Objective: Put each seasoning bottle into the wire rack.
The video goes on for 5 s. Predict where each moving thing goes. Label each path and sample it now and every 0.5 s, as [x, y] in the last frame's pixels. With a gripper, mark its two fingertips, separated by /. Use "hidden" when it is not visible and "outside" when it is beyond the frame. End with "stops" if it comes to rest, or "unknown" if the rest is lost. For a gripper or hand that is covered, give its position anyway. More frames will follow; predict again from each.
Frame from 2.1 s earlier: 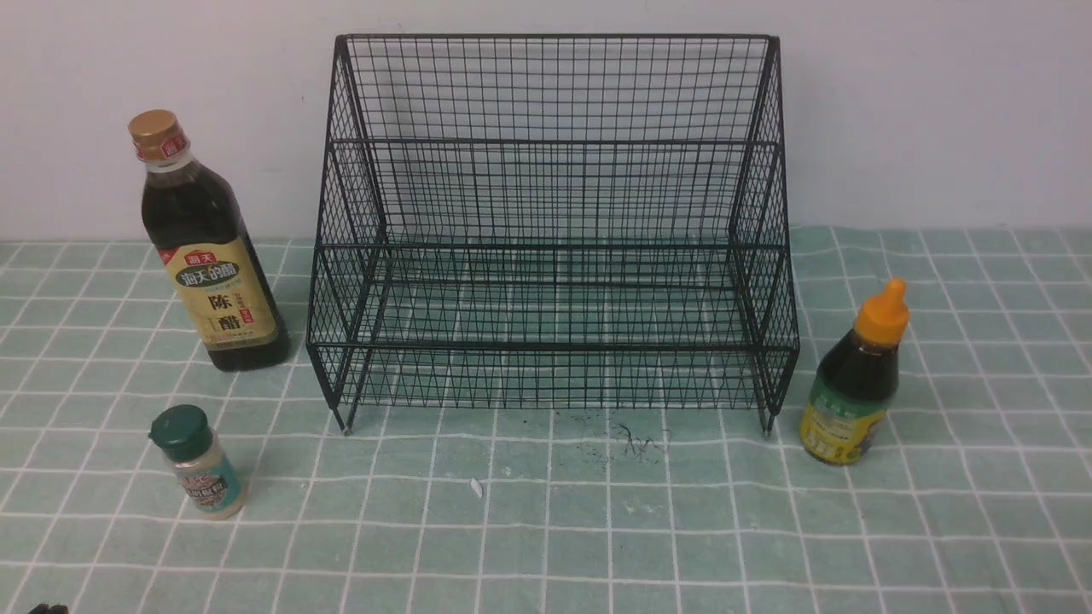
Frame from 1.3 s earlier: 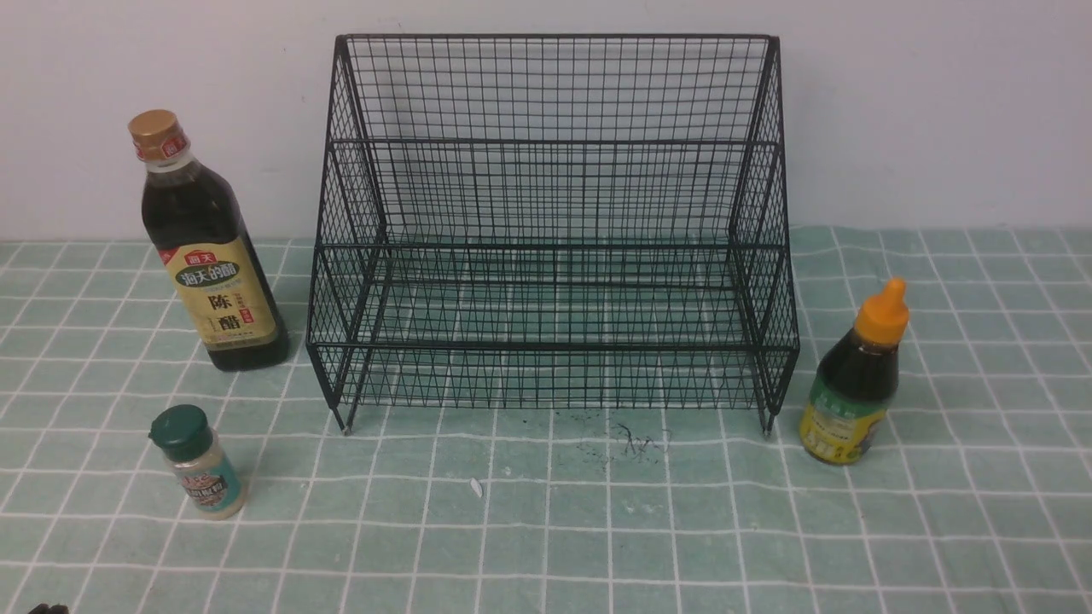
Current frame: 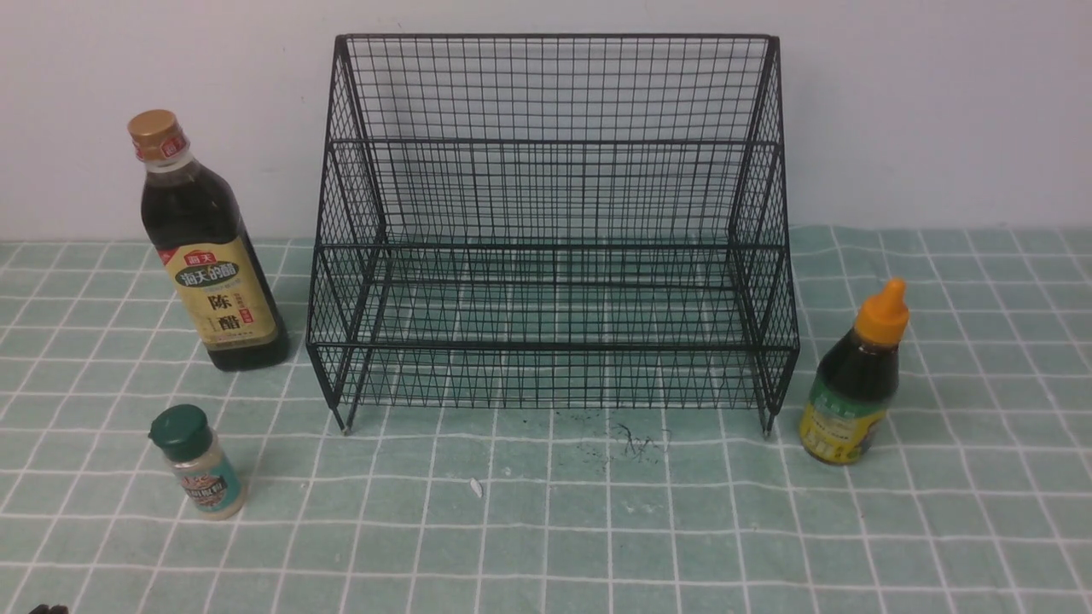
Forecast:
orange-capped sauce bottle: [853, 382] [853, 382] [862, 327] [870, 273] [879, 218] [808, 230] [738, 242] [723, 230] [719, 236] [695, 259] [676, 292]
robot's right gripper: outside [982, 244]/[1014, 246] [855, 314]/[931, 307] [859, 339]/[903, 334] [881, 142]/[934, 131] [744, 183]/[788, 172] [696, 185]/[737, 176] [699, 150]/[742, 141] [699, 162]/[741, 152] [682, 215]/[723, 205] [661, 224]/[702, 214]

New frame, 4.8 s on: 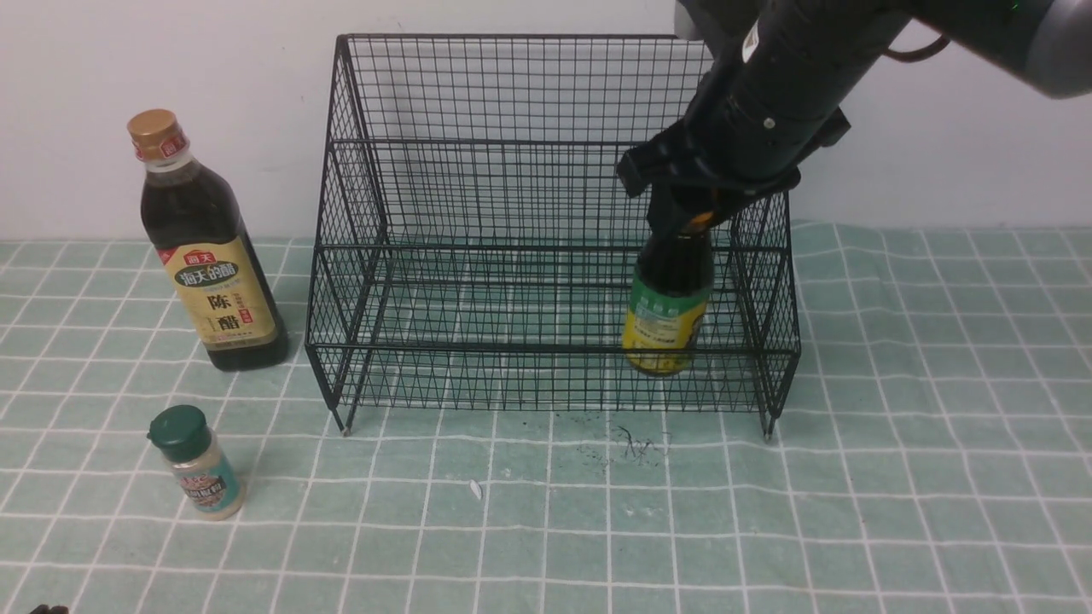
orange-capped sauce bottle: [672, 285] [682, 304] stops
robot's left gripper: outside outside outside outside outside outside outside outside outside outside [47, 586]/[47, 586]
robot's right gripper: [663, 224]/[703, 213] [668, 248]/[707, 236] [648, 243]/[703, 230] outside outside outside outside outside outside stops

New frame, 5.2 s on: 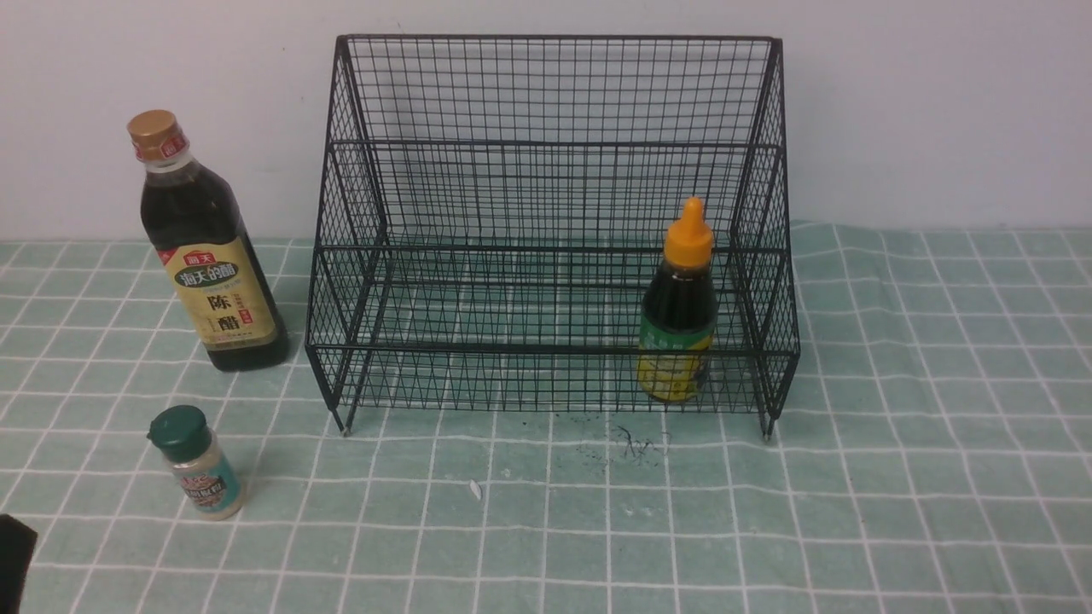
green-capped spice shaker: [198, 462] [198, 462] [198, 462] [198, 462] [192, 470] [184, 395] [242, 271] [386, 292] [393, 329] [396, 338] [398, 339]
robot's left gripper: [11, 540]/[11, 540] outside [155, 469]/[155, 469] [143, 393]/[198, 405] [165, 431]/[243, 443] [118, 399]/[171, 407] [271, 213]/[323, 224] [372, 273]/[414, 284] [376, 305]/[424, 318] [269, 99]/[312, 116] [39, 43]/[46, 43]

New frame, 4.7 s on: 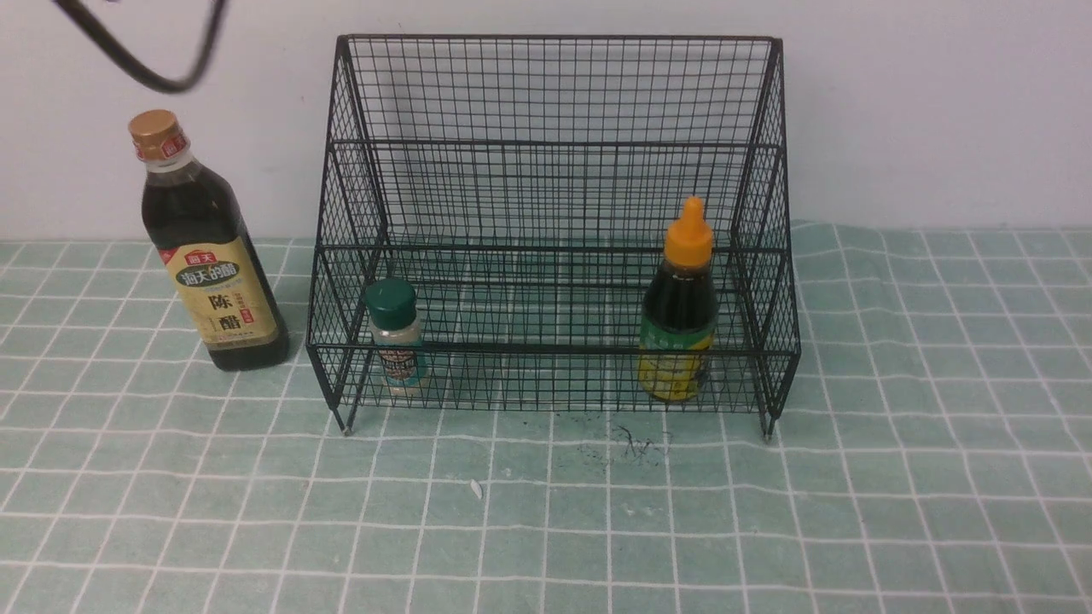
tall dark vinegar bottle: [208, 249] [208, 249] [208, 249] [223, 187] [239, 125] [254, 63] [318, 78] [372, 106] [385, 176] [392, 197] [409, 195]
robot's left gripper: outside [71, 79]/[119, 80] [119, 144]/[208, 146] [135, 168]/[182, 169] outside outside outside outside [356, 48]/[398, 48] [367, 77]/[408, 78] [350, 30]/[411, 33]

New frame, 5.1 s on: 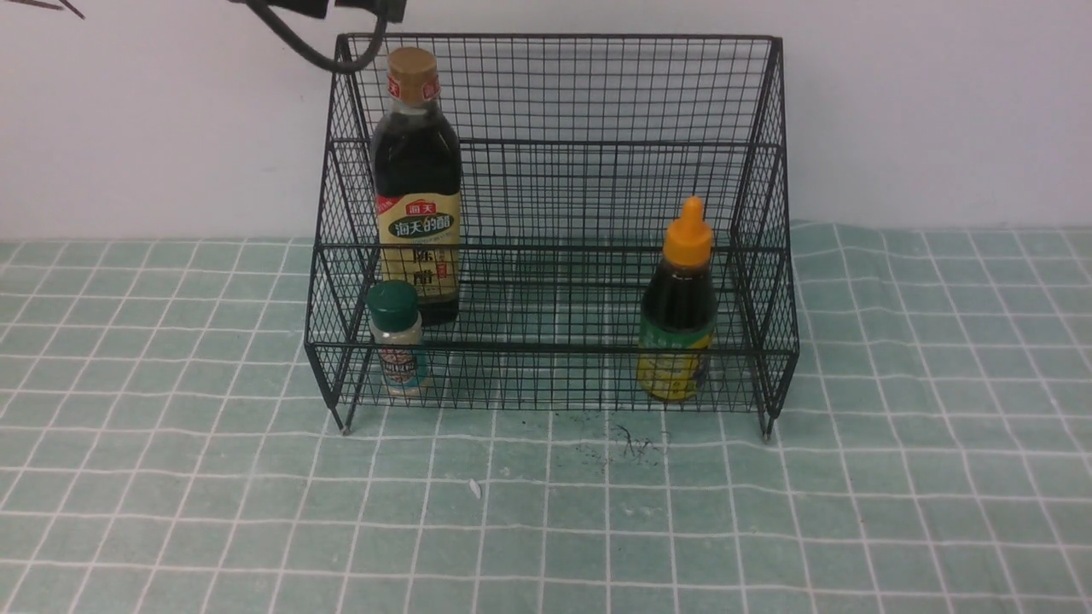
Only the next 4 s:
robot's left gripper: outside/[402, 1] outside outside outside outside outside outside outside outside

